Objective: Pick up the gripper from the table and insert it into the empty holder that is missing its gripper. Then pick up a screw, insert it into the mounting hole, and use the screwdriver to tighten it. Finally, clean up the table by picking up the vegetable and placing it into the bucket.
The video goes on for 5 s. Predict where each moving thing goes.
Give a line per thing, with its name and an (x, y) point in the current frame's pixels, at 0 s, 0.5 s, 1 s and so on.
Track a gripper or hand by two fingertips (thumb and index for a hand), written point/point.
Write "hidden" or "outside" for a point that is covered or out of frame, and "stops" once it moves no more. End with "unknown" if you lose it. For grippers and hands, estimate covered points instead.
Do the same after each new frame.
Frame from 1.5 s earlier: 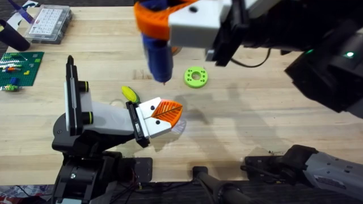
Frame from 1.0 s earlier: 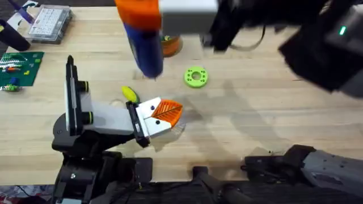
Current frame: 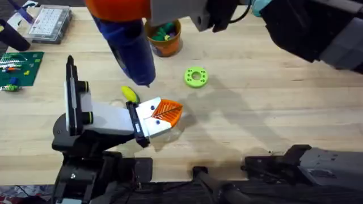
blue electric screwdriver: (119, 10) (124, 25) (128, 40) (129, 41) (127, 43) (125, 44) (128, 50) (128, 51) stops
right gripper: (86, 0)/(95, 0) (99, 19)/(105, 12) (111, 39)/(116, 24) (112, 41)/(117, 26) (111, 44)/(115, 29) (109, 47)/(113, 32) (116, 55)/(120, 39) (116, 56)/(120, 40) (117, 57)/(120, 41) stops

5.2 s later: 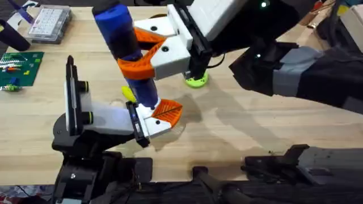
blue electric screwdriver: (130, 53) (130, 54) (131, 55) (131, 57) (126, 43) (118, 18) (135, 17) (185, 25) (234, 32) (239, 52) (234, 59)
right gripper: (117, 60)/(121, 44) (118, 60)/(122, 44) (118, 61)/(122, 45) (119, 62)/(123, 46) (108, 41)/(114, 29) (92, 5)/(99, 0) (110, 7)/(118, 4) (163, 21)/(171, 15) (217, 36)/(225, 25) (225, 59)/(228, 46) (221, 73)/(226, 50)

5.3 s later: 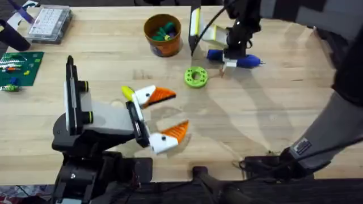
yellow and green toy corn: (131, 95) (131, 95) (131, 95) (131, 95) (131, 95) (131, 92) (130, 74) (132, 57) (145, 44) (159, 31) (164, 28)
left gripper: (176, 95)/(188, 120) (166, 80)/(185, 106) (110, 63)/(146, 71) (100, 72)/(136, 75) (109, 91)/(138, 82) (116, 101)/(140, 85) (119, 80)/(137, 70) (123, 60)/(137, 54) (131, 46)/(153, 37) (140, 31)/(169, 19) (125, 34)/(159, 27)
right gripper: (222, 76)/(226, 45) (229, 19)/(236, 0) (261, 24)/(272, 0) (260, 46)/(278, 23) (257, 47)/(278, 25) (254, 48)/(278, 26) stops

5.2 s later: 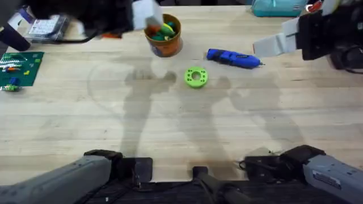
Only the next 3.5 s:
blue electric screwdriver: (234, 58) (234, 58) (234, 58) (234, 58) (234, 58) (235, 77) (237, 102) hidden
left gripper: (116, 37)/(153, 33) (98, 71)/(138, 65) (97, 73)/(137, 67) (95, 73)/(135, 67) (94, 73)/(134, 67) (96, 68)/(134, 66) (99, 64)/(134, 62) (99, 63)/(132, 61)
right gripper: (254, 49)/(278, 26) (254, 49)/(278, 26) (254, 49)/(278, 27) (257, 49)/(284, 30) (260, 49)/(291, 33) (264, 53)/(300, 45) (266, 58)/(300, 53) (267, 61)/(300, 57)
hand on the right: outside outside outside outside (224, 69)/(236, 46) (230, 86)/(239, 68) (230, 117)/(244, 95) outside

